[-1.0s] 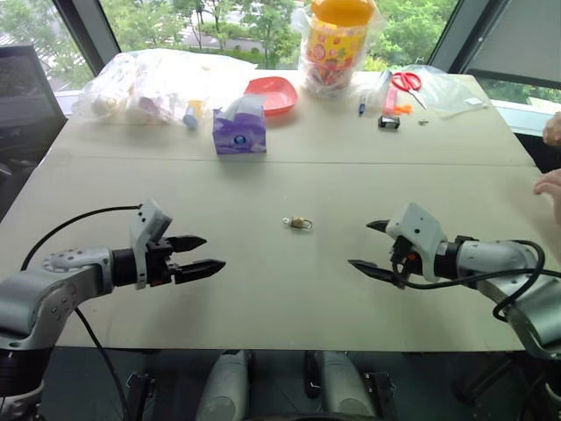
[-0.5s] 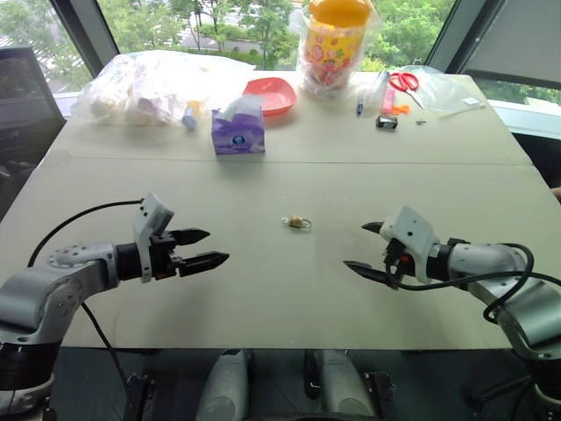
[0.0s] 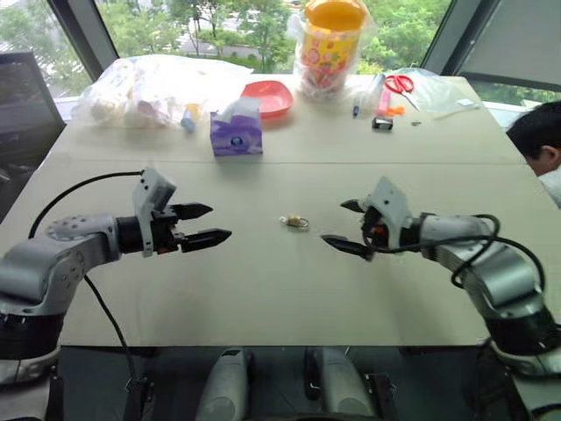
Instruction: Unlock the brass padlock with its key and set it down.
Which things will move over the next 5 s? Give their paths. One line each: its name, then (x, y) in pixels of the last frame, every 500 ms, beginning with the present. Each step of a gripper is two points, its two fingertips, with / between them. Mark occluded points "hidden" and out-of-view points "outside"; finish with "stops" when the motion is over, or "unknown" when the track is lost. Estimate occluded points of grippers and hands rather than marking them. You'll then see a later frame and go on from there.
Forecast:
brass padlock: (297, 222) (292, 222) (294, 205) (295, 189) (292, 188) (291, 188) (293, 189) (296, 194) (292, 194) (291, 189) (288, 188)
small silver key: (283, 219) (279, 220) (280, 204) (281, 188) (279, 187) (277, 186) (279, 188) (283, 194) (278, 192) (277, 187) hidden
left gripper: (232, 232)/(214, 209) (238, 265)/(226, 232) (246, 234)/(233, 208) (255, 203)/(240, 184) (275, 187)/(267, 176) (280, 188)/(276, 183) (282, 189)/(281, 187) (283, 195)/(282, 193) (276, 196)/(273, 189) (285, 195)/(282, 183) (290, 189)/(287, 184)
right gripper: (320, 237)/(339, 205) (287, 234)/(299, 209) (288, 214)/(295, 196) (289, 194)/(291, 182) (285, 194)/(287, 181) (285, 194)/(287, 180) (287, 195)/(289, 182) (289, 200)/(292, 187) (286, 200)/(289, 187) (285, 196)/(287, 182) (283, 195)/(285, 179)

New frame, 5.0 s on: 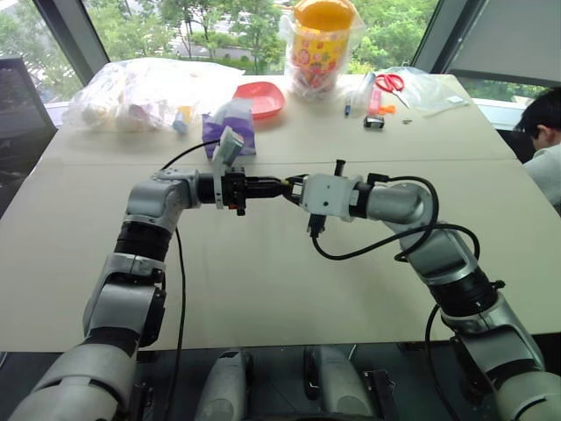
brass padlock: (288, 188) (285, 190) (283, 184) (283, 187) (283, 188) (284, 187) (284, 185) (285, 185) (287, 191) (295, 205) (303, 220)
left gripper: (290, 189)/(287, 184) (287, 191)/(283, 186) (284, 185)/(280, 181) (284, 187)/(280, 183) (284, 189)/(280, 185) (285, 188)/(281, 183) (285, 185)/(280, 181) (285, 185)/(280, 181) (289, 191)/(283, 185) (300, 206)/(290, 197) (310, 220)/(297, 209)
right gripper: (283, 195)/(285, 179) (297, 206)/(308, 169) (289, 194)/(296, 179) (285, 186)/(290, 179) (287, 187)/(290, 184) (291, 197)/(294, 194) (296, 204)/(299, 202) (296, 192)/(298, 189) (296, 194)/(299, 191) (310, 208)/(313, 205) (325, 223)/(327, 220)

